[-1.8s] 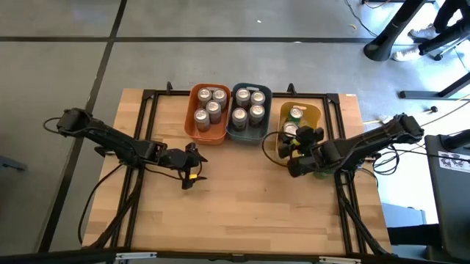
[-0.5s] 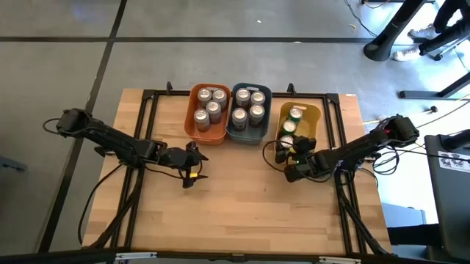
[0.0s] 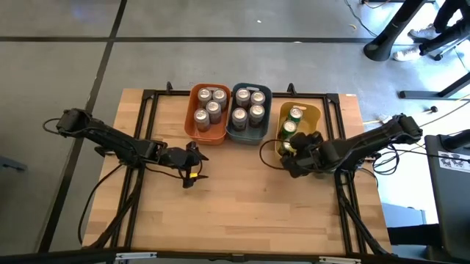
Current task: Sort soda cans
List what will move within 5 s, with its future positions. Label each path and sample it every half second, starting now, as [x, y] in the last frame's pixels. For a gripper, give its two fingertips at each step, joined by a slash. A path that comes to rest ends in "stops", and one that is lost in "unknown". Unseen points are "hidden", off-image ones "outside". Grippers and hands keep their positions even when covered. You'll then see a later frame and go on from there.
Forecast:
green soda can: [325, 170] [325, 170] [325, 170] [325, 170] [325, 170] [325, 170] hidden hidden [319, 182] [312, 165] [304, 141]
robot's right gripper: [283, 150]/[296, 140] [289, 150]/[301, 138] [290, 153]/[302, 139] [309, 169]/[320, 155] [312, 171]/[324, 157] [321, 169]/[329, 153] [328, 173]/[335, 157] [328, 174]/[333, 162] [323, 177]/[330, 166] [318, 177]/[326, 168] [309, 140]/[320, 133]

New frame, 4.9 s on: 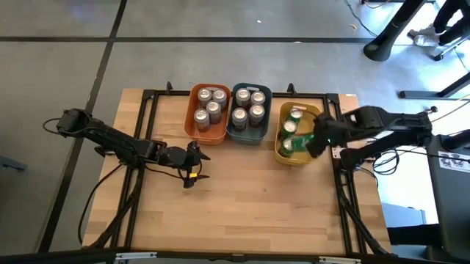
green soda can: [286, 148] [287, 148] [287, 148] [287, 148] [287, 148] [287, 148] hidden hidden hidden [286, 147] [283, 138]
green soda can: [303, 143] [307, 133] [308, 127] [306, 126] [305, 126] [305, 126] [305, 126] [305, 126] [305, 126] [305, 125] [301, 117]
green soda can: [294, 117] [294, 117] [294, 117] hidden [293, 117] hidden [293, 117] [293, 116] [293, 116] [293, 116] [290, 108]
green soda can: [287, 131] [287, 131] [287, 131] [287, 130] [287, 130] [287, 130] [287, 130] [287, 130] [287, 129] [287, 129] [284, 121]
robot's right gripper: [310, 148]/[320, 140] [311, 126]/[323, 119] [307, 129]/[317, 121] [299, 129]/[310, 119] [300, 129]/[313, 117] [294, 136]/[307, 123] [288, 163]/[297, 146] [291, 172]/[298, 154] [301, 171]/[305, 160] [302, 161]/[303, 160] [298, 151]/[298, 151]

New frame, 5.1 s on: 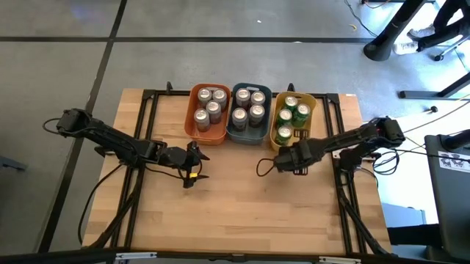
green soda can: [283, 136] [279, 130] [275, 127] stops
green soda can: [300, 115] [296, 109] [293, 107] stops
green soda can: [289, 106] [285, 101] [282, 98] stops
green soda can: [283, 120] [279, 114] [276, 111] stops
yellow plastic bin: [293, 122] [289, 117] [286, 115] stops
robot's left gripper: [210, 161]/[209, 177] [210, 161]/[209, 177] [211, 160]/[209, 177] [211, 160]/[209, 177] [211, 160]/[209, 177] [210, 158]/[208, 175] [199, 146]/[198, 161] [185, 134]/[185, 140] [181, 132]/[181, 138] [182, 134]/[182, 135] [184, 135]/[184, 136]
robot's right gripper: [298, 148]/[298, 148] [293, 140]/[293, 140] [287, 139]/[287, 139] [284, 140]/[284, 139] [283, 143]/[282, 137] [283, 144]/[284, 135] [270, 142]/[271, 137] [259, 138]/[259, 138] [258, 138]/[258, 138] [273, 135]/[273, 135] [293, 137]/[293, 137]

